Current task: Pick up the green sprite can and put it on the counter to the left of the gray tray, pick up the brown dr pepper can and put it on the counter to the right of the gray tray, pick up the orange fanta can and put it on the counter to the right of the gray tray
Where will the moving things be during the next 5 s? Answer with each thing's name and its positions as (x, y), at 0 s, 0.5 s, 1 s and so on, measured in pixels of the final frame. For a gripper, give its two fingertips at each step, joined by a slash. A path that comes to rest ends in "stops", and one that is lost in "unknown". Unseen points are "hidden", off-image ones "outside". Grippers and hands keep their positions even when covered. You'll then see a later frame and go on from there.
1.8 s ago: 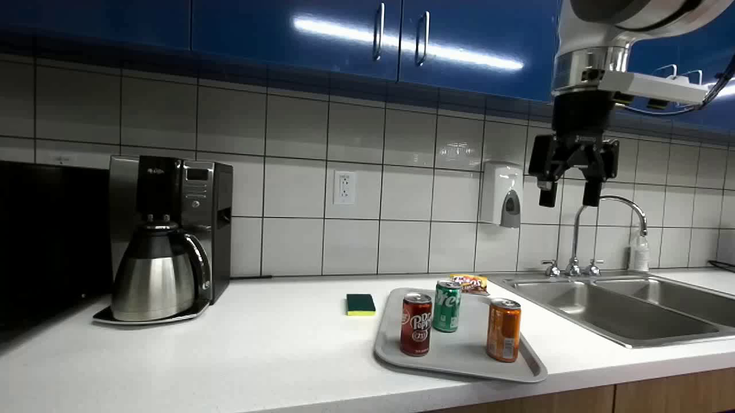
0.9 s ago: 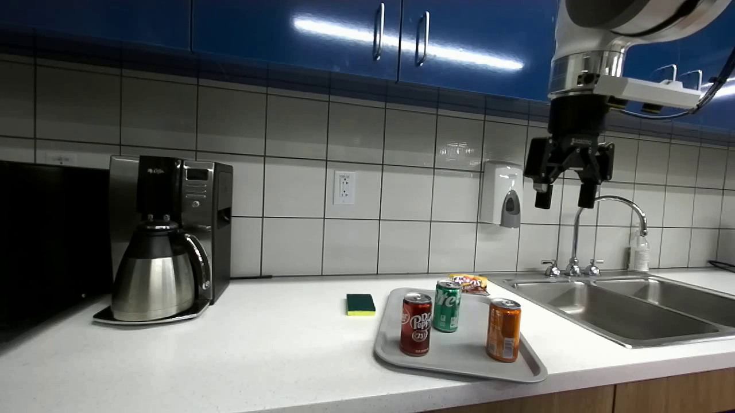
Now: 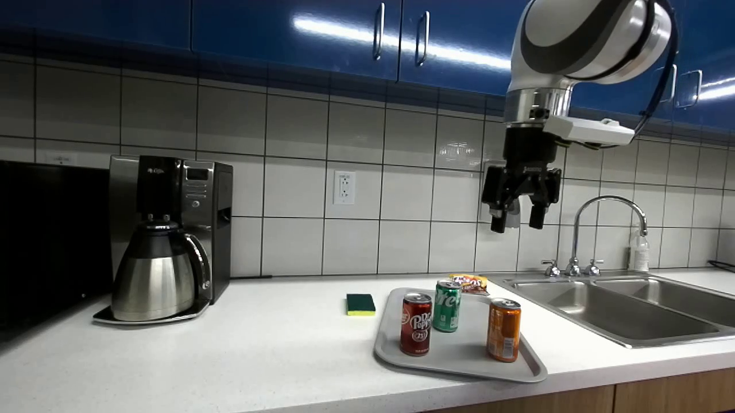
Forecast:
gripper: (533, 227)/(500, 232) (500, 244)/(468, 251) (471, 254)/(438, 261) (464, 256)/(431, 262) (465, 259)/(432, 266) (456, 263)/(422, 269) (445, 275)/(411, 281) (441, 286)/(406, 295) (436, 296)/(401, 306) (429, 303)/(395, 313) (427, 305)/(393, 316)

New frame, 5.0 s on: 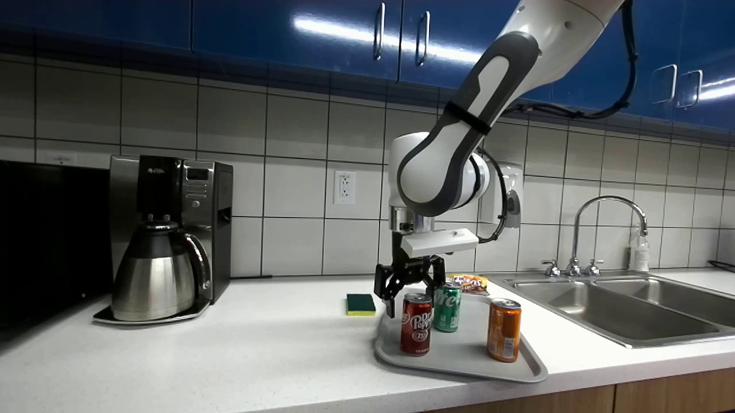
brown Dr Pepper can: (416, 325) (416, 325) (415, 325) (411, 317) (395, 307) (361, 306) (327, 321) (313, 330) stops
gripper: (427, 305)/(393, 316) (426, 308)/(395, 318) (422, 313)/(399, 320) (419, 308)/(396, 315) (406, 292)/(383, 299) (371, 295)/(344, 301) (341, 309)/(311, 316) (328, 318)/(298, 325) (326, 317)/(295, 323) (335, 312)/(291, 320) (335, 298)/(290, 304)

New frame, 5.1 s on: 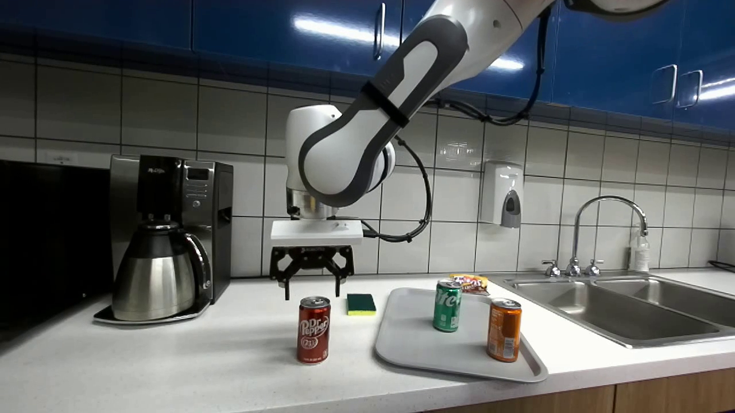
gripper: (335, 293)/(290, 297) (350, 273)/(305, 275) (379, 264)/(337, 264) (398, 259)/(359, 258) (415, 255)/(377, 254) (432, 257)/(394, 256) (450, 261)/(413, 259) (463, 269)/(425, 268) (470, 276)/(432, 275) (471, 284)/(432, 283) (464, 286)/(427, 285)

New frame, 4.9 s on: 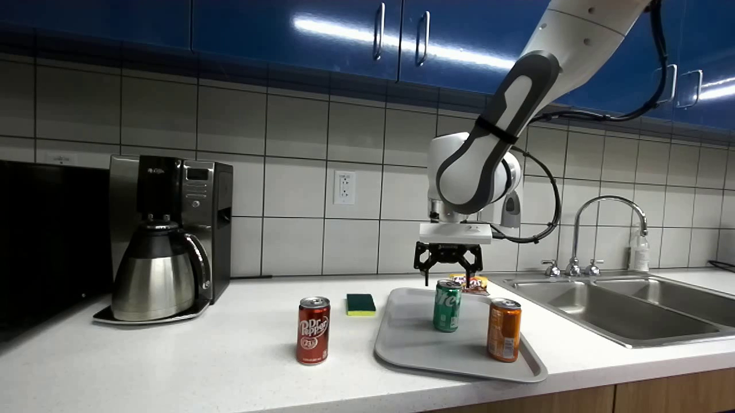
green Sprite can: (447, 306) (447, 306) (447, 306) (447, 306) (447, 305) (450, 298) (460, 290) (475, 286) (491, 285) (507, 284) (518, 286)
gripper: (465, 285)/(428, 285) (463, 290)/(426, 290) (464, 295)/(427, 295) (459, 299)/(434, 299) (459, 299)/(435, 299) (461, 294)/(437, 293) (473, 284)/(448, 283) (488, 281)/(463, 279) (504, 279)/(480, 277) (521, 278)/(496, 275) (533, 282)/(509, 278)

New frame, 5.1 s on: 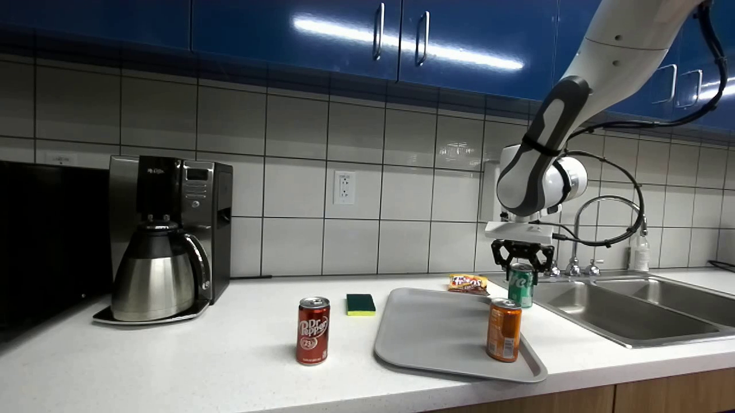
green Sprite can: (520, 287) (526, 291) (531, 298) stops
gripper: (535, 283)/(510, 279) (540, 287)/(516, 284) (548, 292)/(523, 288) (555, 287)/(518, 281) (551, 278)/(515, 272) (528, 268)/(493, 262) (498, 271)/(462, 265) (486, 279)/(447, 273) (496, 285)/(456, 280) (505, 282)/(466, 281) (511, 286)/(473, 287)

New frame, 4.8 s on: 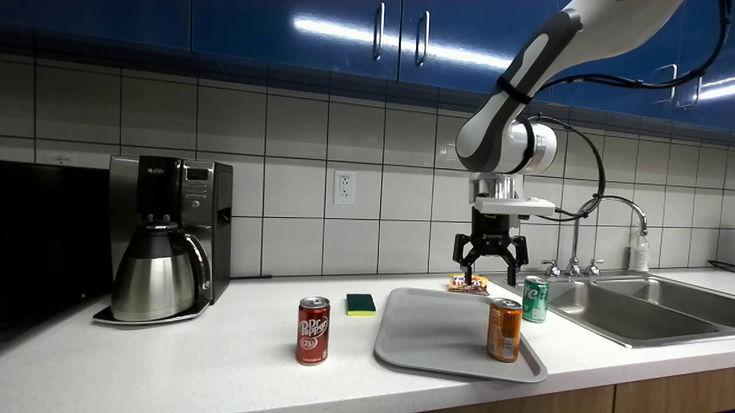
orange Fanta can: (504, 330) (504, 330) (504, 330) (504, 330) (504, 330) (504, 330) (504, 330) (504, 330) (504, 330) (501, 326) (496, 315)
gripper: (509, 285)/(471, 285) (514, 289)/(477, 291) (516, 295)/(480, 300) (517, 302)/(481, 307) (524, 312)/(487, 318) (525, 315)/(488, 321) (525, 314)/(488, 321) (524, 314)/(487, 320) (521, 319)/(492, 324) (517, 319)/(493, 323) (509, 305)/(485, 308)

